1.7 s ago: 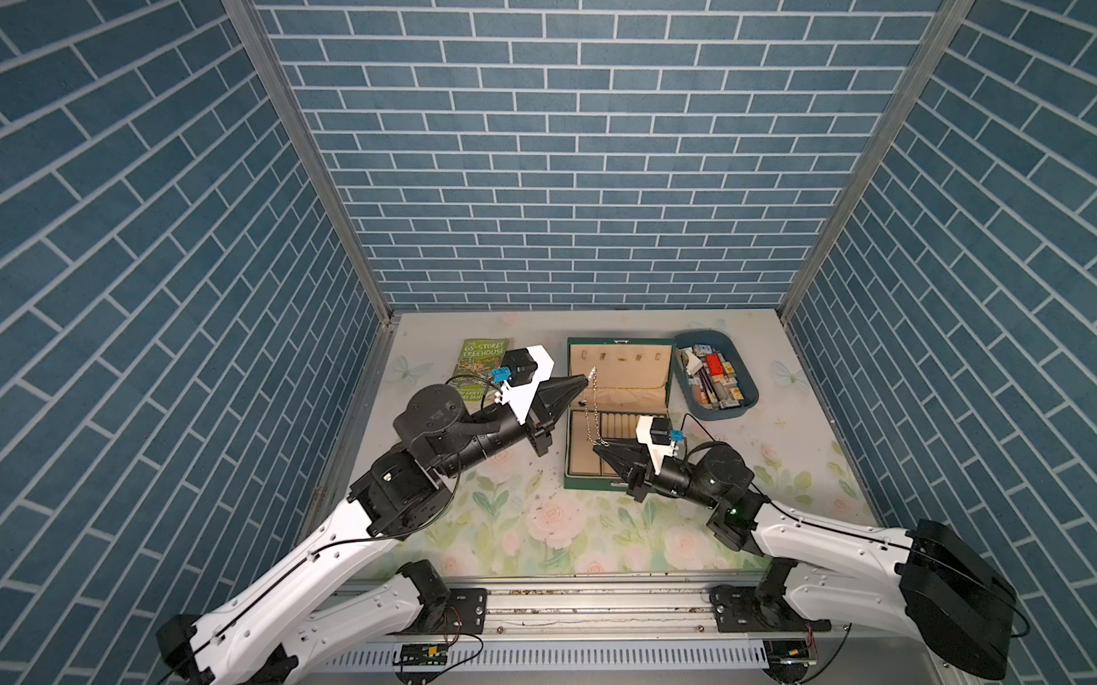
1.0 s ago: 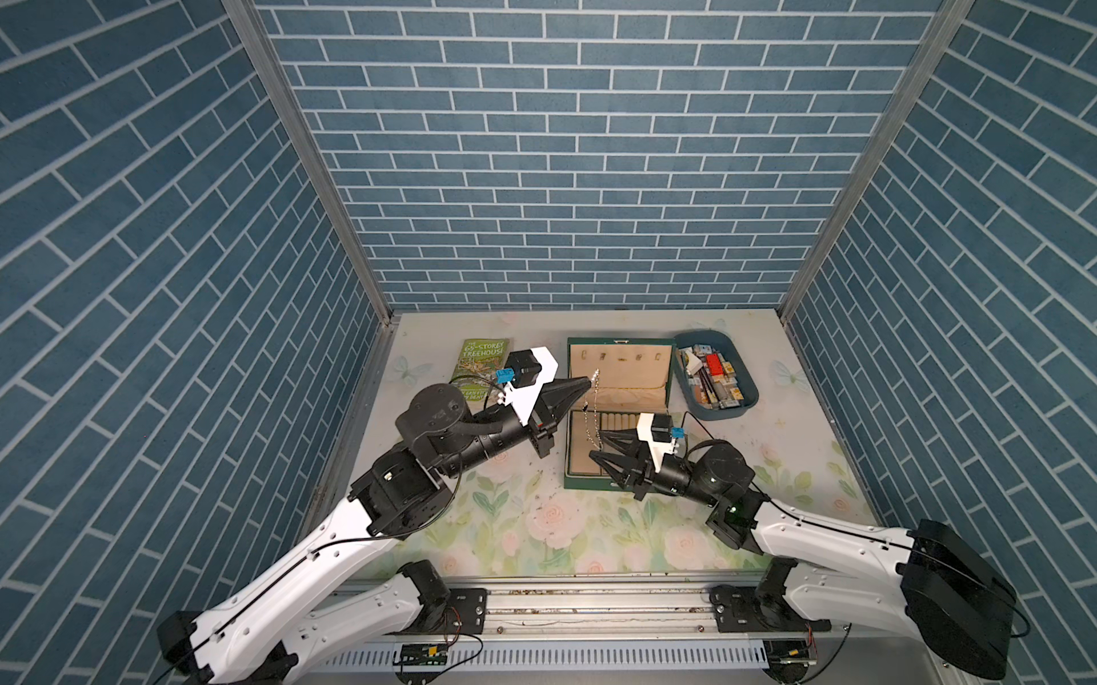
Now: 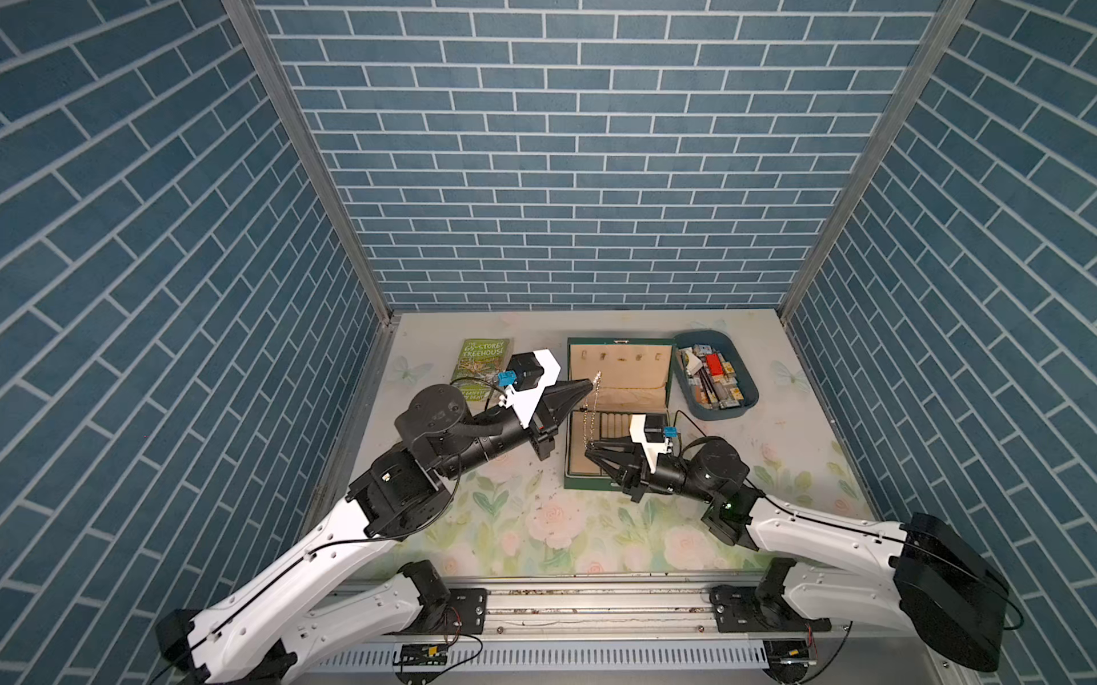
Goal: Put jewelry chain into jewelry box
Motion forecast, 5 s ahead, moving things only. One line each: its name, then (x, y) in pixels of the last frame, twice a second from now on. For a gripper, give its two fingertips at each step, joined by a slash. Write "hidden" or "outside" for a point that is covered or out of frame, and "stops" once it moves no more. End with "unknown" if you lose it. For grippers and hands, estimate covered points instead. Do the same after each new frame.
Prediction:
thin jewelry chain: (591, 409) (588, 403) (584, 397) (593, 394) (605, 380) (617, 372) (624, 366) (626, 361) stops
robot's left gripper: (591, 384)/(592, 386) (588, 381)/(589, 384) (565, 369)/(567, 371) (556, 363)/(558, 364) (564, 352)/(566, 353) (575, 348)/(577, 349) (594, 347)/(596, 347) (595, 335)/(596, 335) (595, 329)/(597, 329) stops
robot's right gripper: (586, 453)/(588, 445) (587, 449)/(587, 448) (613, 421)/(614, 419) (629, 406)/(630, 405) (647, 377)/(648, 376) (657, 365)/(658, 364) (654, 359)/(655, 359) (654, 347)/(655, 346) stops

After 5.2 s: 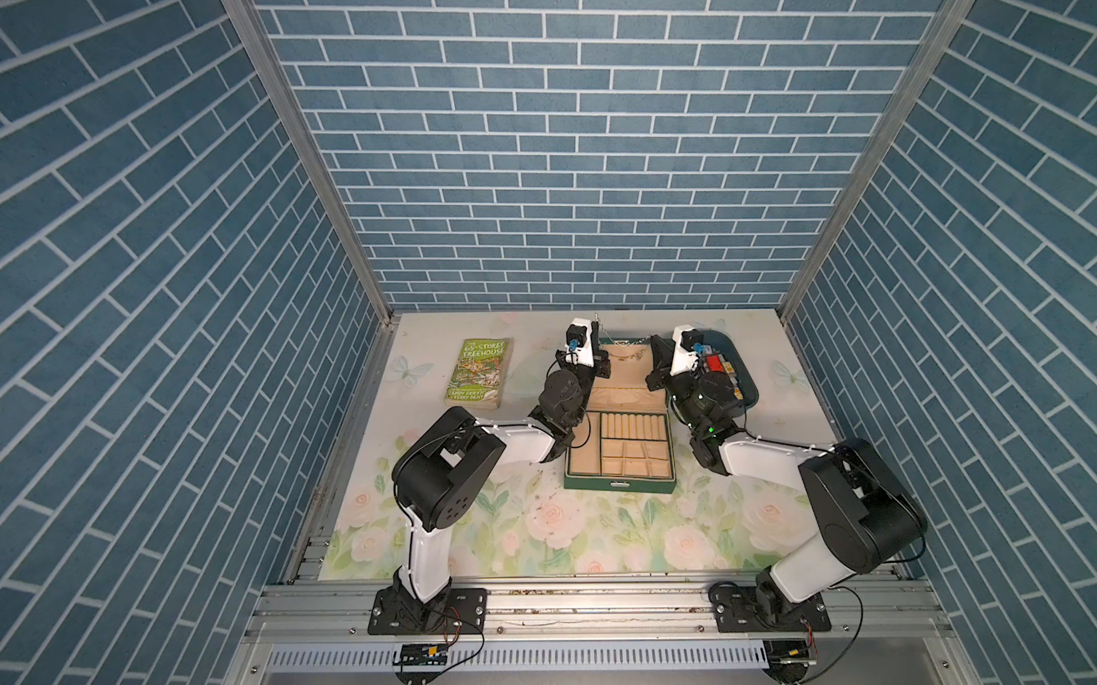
robot's left gripper: (595, 323)/(597, 323) (597, 323)/(598, 323) (596, 331)/(598, 331) (594, 337)/(596, 337) (594, 339)/(596, 340) (597, 339)/(599, 340) (596, 339)/(597, 339) (592, 352)/(594, 352) (592, 360)/(593, 360) (592, 351)/(594, 352) (595, 347)/(597, 347)
robot's right gripper: (653, 337)/(654, 337) (651, 340)/(652, 340) (649, 344)/(651, 343) (649, 350)/(650, 349) (649, 350)/(650, 349) (649, 350)/(650, 350) (648, 351)/(649, 351) (644, 362)/(646, 362) (643, 371)/(644, 371) stops

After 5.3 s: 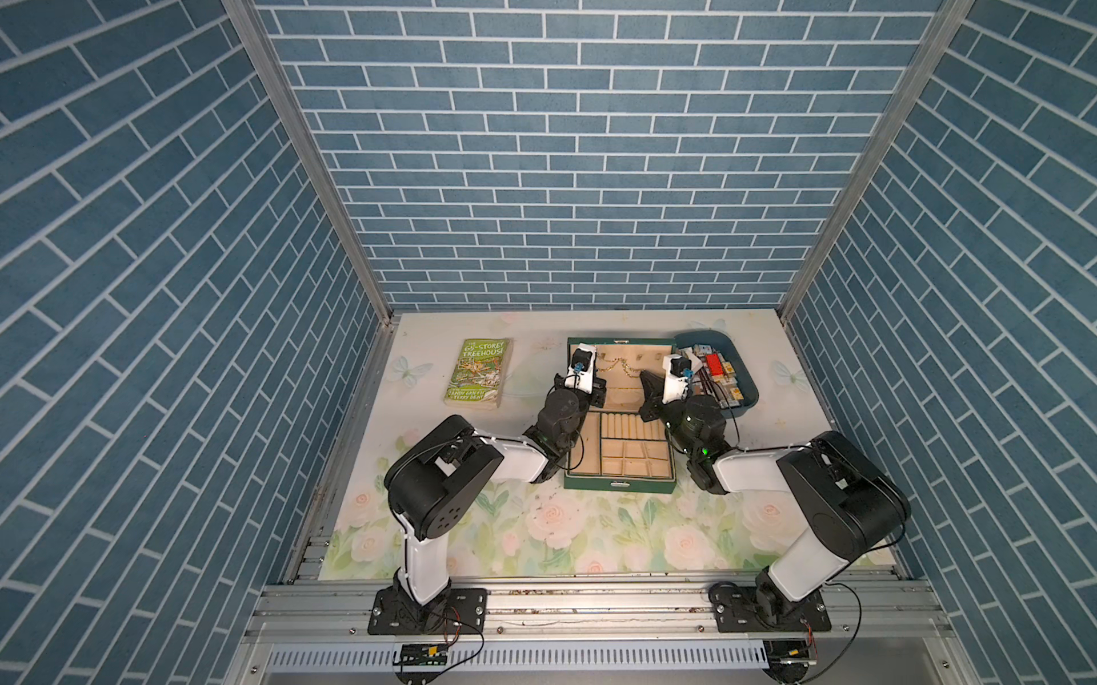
robot's left gripper: (594, 354)/(596, 355) (595, 366)/(597, 366) (595, 366)/(597, 366) (596, 366)/(597, 366) (586, 380)/(588, 380) (592, 384)/(594, 384) (600, 393)/(601, 393) (608, 398)/(610, 399) (618, 400)/(620, 401) (613, 398)/(624, 404) (601, 381)/(628, 396)

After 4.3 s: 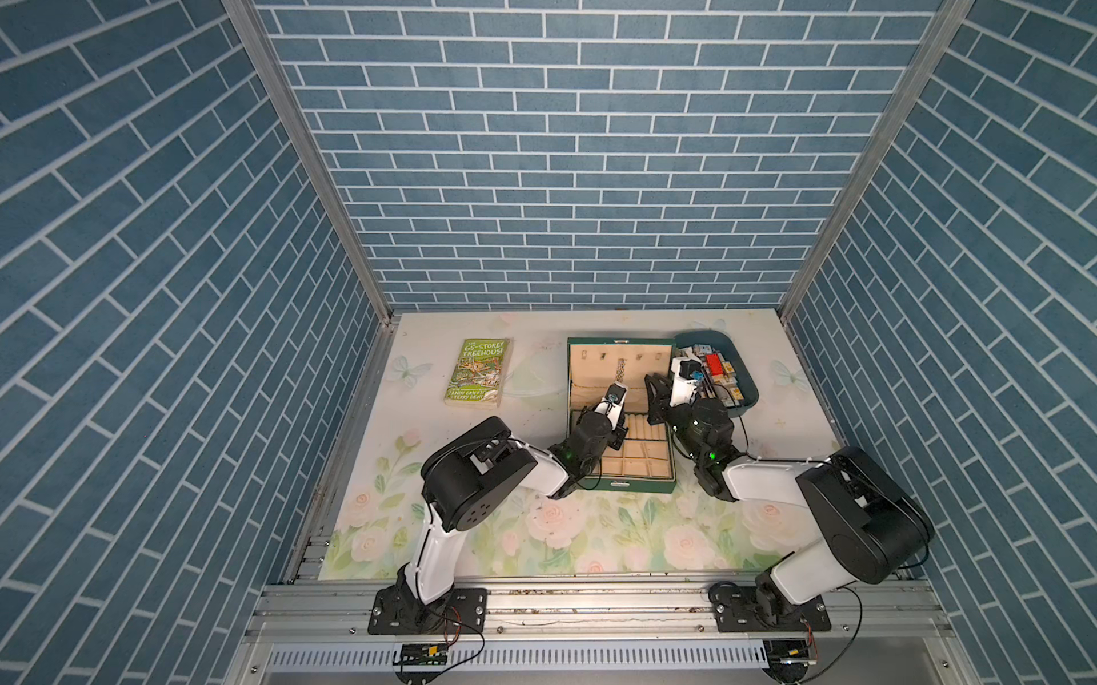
robot's left gripper: (614, 400)/(623, 405) (608, 389)/(628, 401) (589, 326)/(624, 338) (578, 299)/(607, 298) (595, 307)/(620, 305) (601, 314)/(623, 311) stops
robot's right gripper: (646, 377)/(654, 376) (646, 377)/(655, 375) (644, 374)/(656, 371) (634, 364)/(640, 362) (627, 367)/(632, 365) (625, 363)/(629, 362) (624, 359)/(627, 357) (623, 357)/(627, 356) (623, 355)/(628, 353) (624, 358)/(632, 355) (631, 366)/(639, 363)

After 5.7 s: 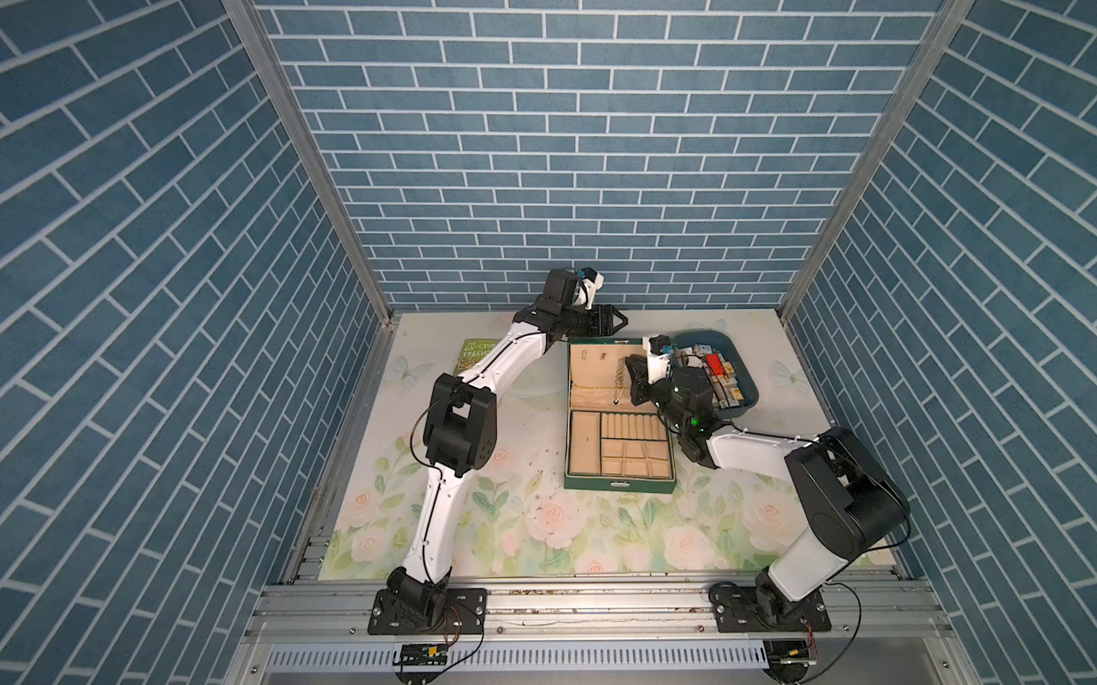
robot's left gripper: (607, 322)/(626, 320) (607, 322)/(626, 320) (607, 321)/(626, 320) (600, 304)/(631, 303) (545, 277)/(587, 271) (441, 379)/(487, 366) (435, 409)/(480, 411) (426, 399)/(470, 398) stops
robot's right gripper: (625, 360)/(631, 358) (623, 357)/(628, 355) (622, 356)/(627, 354) (629, 358)/(641, 354) (676, 358)/(718, 356) (711, 388)/(758, 397) (723, 406)/(771, 408) (727, 410)/(774, 413) (733, 399)/(779, 404) stops

